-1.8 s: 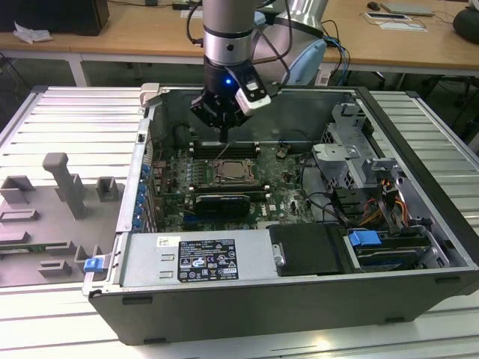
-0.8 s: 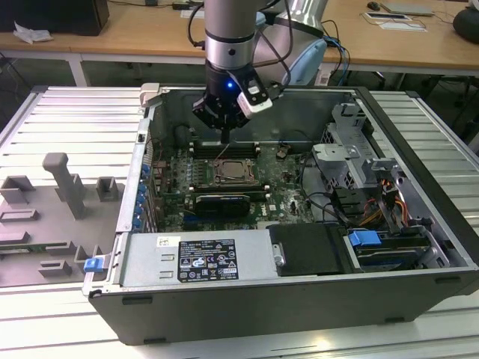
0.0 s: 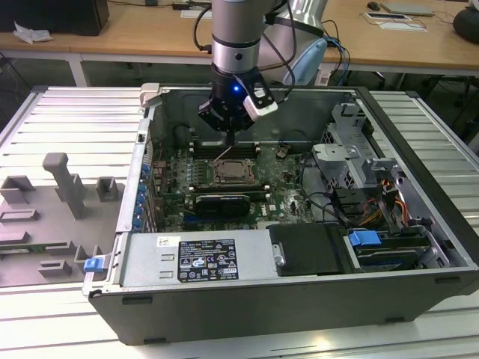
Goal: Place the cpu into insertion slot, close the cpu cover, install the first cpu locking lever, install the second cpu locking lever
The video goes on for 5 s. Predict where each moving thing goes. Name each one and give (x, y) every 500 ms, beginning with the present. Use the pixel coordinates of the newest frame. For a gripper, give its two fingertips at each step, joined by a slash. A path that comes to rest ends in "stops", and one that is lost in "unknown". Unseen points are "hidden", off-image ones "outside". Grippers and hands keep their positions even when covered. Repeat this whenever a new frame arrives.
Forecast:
gripper: (231, 146)/(230, 146) (235, 149)/(234, 149) (236, 150)/(236, 150) (236, 150)/(236, 150) (237, 151)/(237, 151) (239, 153)/(239, 153) (240, 159)/(240, 159) stops

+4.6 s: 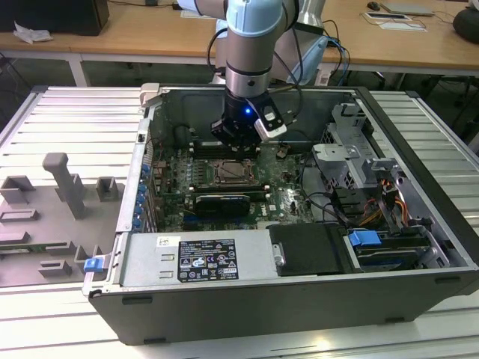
gripper: (240, 159)/(240, 159) (240, 156)/(240, 156) (241, 154)/(240, 154) (241, 155)/(240, 155) (241, 156)/(241, 156) (241, 156)/(241, 156) (241, 158)/(241, 158) (242, 159)/(241, 159) (242, 150)/(242, 150) (243, 153)/(243, 153) (244, 161)/(244, 161)

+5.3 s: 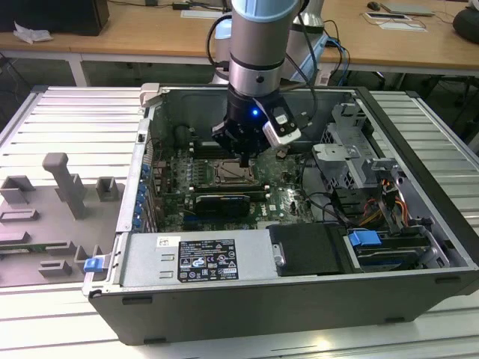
gripper: (245, 167)/(244, 167) (238, 173)/(238, 173) (227, 174)/(227, 174) (225, 178)/(225, 178) (223, 182)/(222, 182) (220, 184)/(219, 184) (218, 186)/(218, 186) (216, 187)/(216, 187) stops

